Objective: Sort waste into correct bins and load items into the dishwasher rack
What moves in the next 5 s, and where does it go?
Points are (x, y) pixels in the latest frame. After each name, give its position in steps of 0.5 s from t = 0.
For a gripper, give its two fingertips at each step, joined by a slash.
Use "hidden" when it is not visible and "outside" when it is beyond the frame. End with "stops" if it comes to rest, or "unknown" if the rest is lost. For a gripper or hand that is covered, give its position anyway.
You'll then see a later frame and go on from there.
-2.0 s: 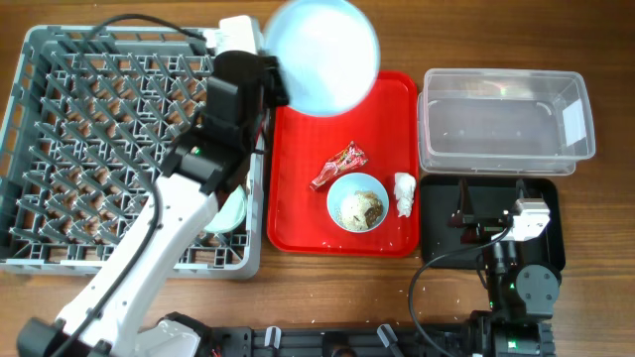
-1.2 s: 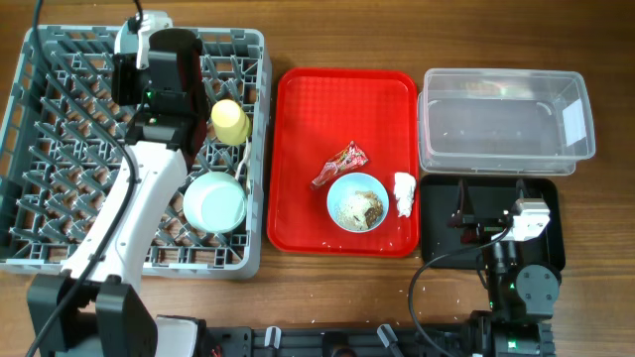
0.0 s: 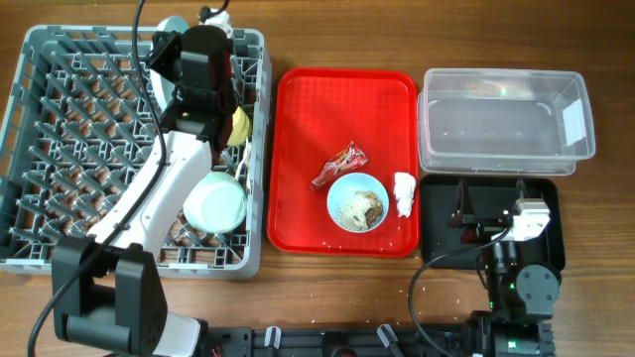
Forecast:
light blue plate: (172, 67) (177, 89) (174, 94) stops
light blue bowl: (357, 202) (357, 202) (357, 202) (357, 202) (357, 202) (357, 202) (357, 202) (359, 198) hidden (483, 201) (483, 184)
rice and food scraps: (360, 209) (360, 209) (360, 209) (360, 209) (360, 209) (360, 209) hidden hidden hidden (489, 224) (486, 223)
robot's left gripper: (157, 36)/(157, 36) (183, 47)/(201, 58) (244, 85)/(292, 89) (160, 124)/(195, 95) stops
robot's right gripper: (463, 180)/(517, 181) (463, 180)/(517, 181) (463, 180)/(517, 181) (465, 178)/(513, 182) (452, 145)/(499, 146) (352, 199)/(372, 195) (321, 202)/(336, 197) (338, 201)/(338, 201) (436, 180)/(437, 180) (471, 190)/(471, 190) (478, 170)/(478, 170)

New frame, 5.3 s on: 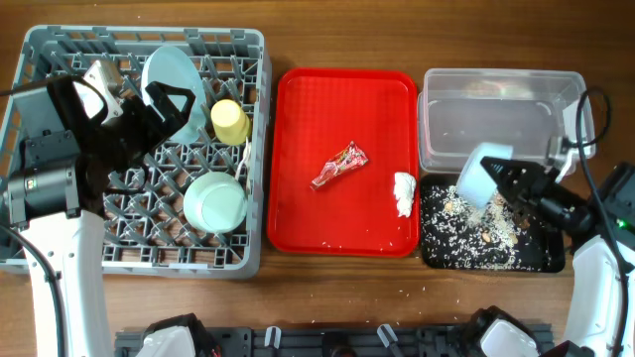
light blue bowl: (483, 175) (481, 172) (473, 193) (480, 176) (472, 169) (392, 194) (328, 214) stops
robot's right gripper: (483, 160)/(483, 160) (488, 154)/(488, 154) (476, 173)/(475, 173) (487, 159)/(487, 159) (471, 155)/(471, 155) (318, 216)/(318, 216) (319, 177)/(353, 171) (338, 158)/(369, 167) (339, 152)/(365, 162) (385, 128)/(386, 129) (323, 118)/(372, 127)

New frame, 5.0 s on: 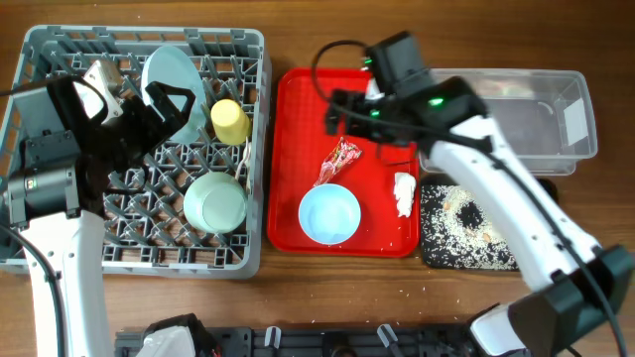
red candy wrapper: (337, 162) hidden hidden (503, 134) stops
crumpled white napkin: (404, 193) (404, 193) (404, 193) (404, 193) (404, 195) (403, 198) (400, 203) (396, 208) (398, 212) (403, 214) hidden
robot's right gripper: (323, 118)/(372, 127) (328, 167)/(348, 176) (437, 92)/(437, 92) (469, 102)/(512, 127) (371, 191)/(409, 193) (385, 179)/(408, 178) (386, 178)/(412, 173) (371, 190)/(392, 185) (374, 187)/(415, 173) (373, 212)/(402, 197) (382, 216)/(400, 207)

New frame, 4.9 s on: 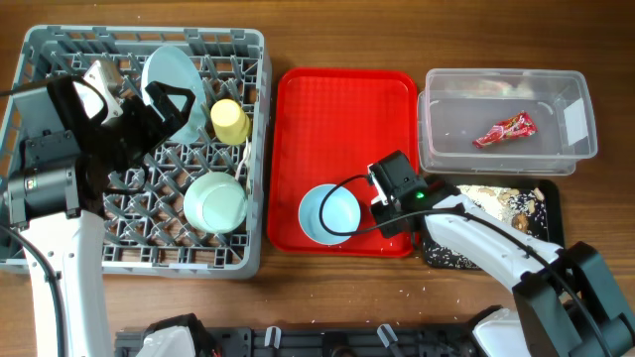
robot's left gripper: (157, 126)/(191, 95) (157, 126)/(191, 96) (157, 126)/(191, 95) (157, 126)/(191, 96) (157, 126)/(191, 95) (157, 126)/(191, 95) (227, 166)/(227, 166) (342, 221)/(353, 222) (347, 219)/(356, 221) (353, 223)/(358, 224) (350, 226)/(352, 227)
robot's right gripper: (381, 217)/(401, 206) (383, 173)/(384, 172) (447, 115)/(457, 116) (435, 104)/(488, 104) (391, 132)/(429, 141) stops

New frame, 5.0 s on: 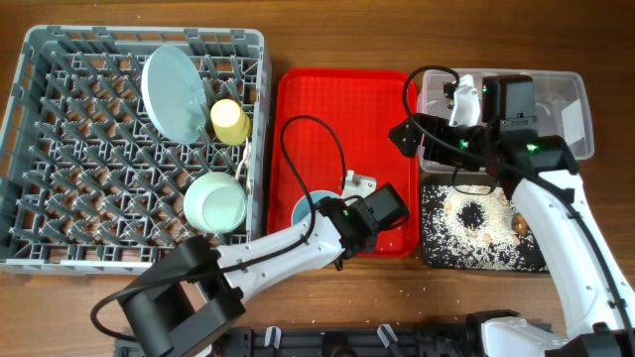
light blue bowl: (321, 220) (254, 192) (187, 164) (146, 165) (143, 167) (144, 165) (144, 163) (157, 159) (155, 173) (150, 190) (154, 191)
robot's left gripper: (350, 226)/(352, 227) (338, 217)/(338, 217) (192, 149)/(192, 149) (124, 160)/(124, 160) (127, 160)/(127, 160) (130, 155)/(130, 155) (123, 155)/(123, 154) (141, 146)/(141, 146) (120, 185)/(101, 162) (129, 163)/(129, 163) (149, 175)/(149, 175)

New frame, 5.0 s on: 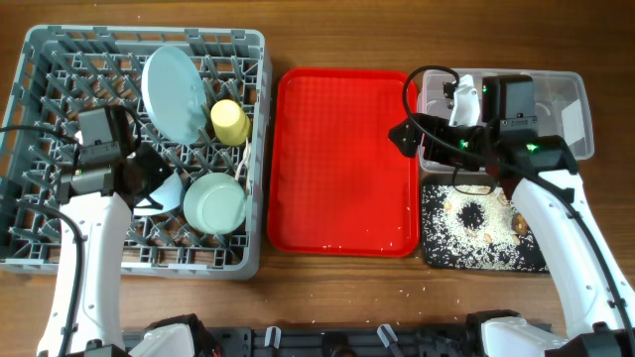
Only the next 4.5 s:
robot's left gripper: (149, 175)/(149, 175) (136, 195)/(153, 181) (166, 203)/(204, 170) (167, 203)/(205, 170) (167, 204)/(205, 170) (167, 204)/(205, 170) (167, 203)/(205, 170) (167, 203)/(205, 170) (169, 206)/(214, 202) (176, 182)/(217, 181)
robot's right gripper: (391, 133)/(429, 142) (391, 133)/(429, 142) (391, 133)/(429, 142) (391, 133)/(429, 142) (448, 127)/(501, 131) (465, 175)/(524, 166) (460, 181)/(518, 179) stops

